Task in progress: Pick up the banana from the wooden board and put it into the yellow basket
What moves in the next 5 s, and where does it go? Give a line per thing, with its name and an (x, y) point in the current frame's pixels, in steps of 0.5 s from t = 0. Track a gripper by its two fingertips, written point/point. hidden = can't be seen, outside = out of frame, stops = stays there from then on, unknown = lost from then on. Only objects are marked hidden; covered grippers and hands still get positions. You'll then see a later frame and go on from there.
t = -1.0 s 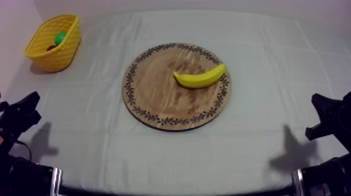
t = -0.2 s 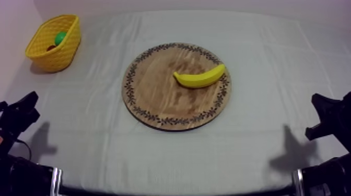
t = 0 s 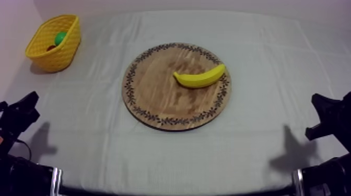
yellow banana: (200, 79) (200, 79) (200, 79) (200, 79) (200, 79) (200, 79) (200, 79) (200, 79) (201, 79) (202, 82) (175, 56)
robot's left gripper: (36, 98)/(36, 98) (33, 90)/(33, 90) (35, 56)/(35, 56) (80, 14)/(80, 14) (155, 9)/(155, 9) (180, 15)/(190, 30) (178, 37)/(192, 62) (187, 59)/(198, 82) (192, 71)/(201, 92) (200, 77)/(205, 87) (185, 55)/(191, 63)

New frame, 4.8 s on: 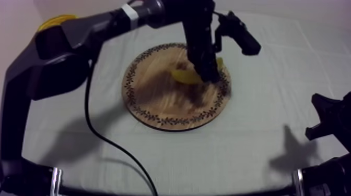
yellow banana: (198, 74) (140, 27) (83, 8) (48, 13) (43, 25) (52, 37) (56, 45) stops
robot's left gripper: (197, 72)/(202, 80) (150, 21)/(158, 27) outside (44, 7)/(52, 8) (32, 14)/(44, 15) (19, 9)/(33, 7) (8, 7)/(11, 7) outside (18, 73)/(18, 73) (36, 103)/(36, 103) (31, 100)/(31, 100)

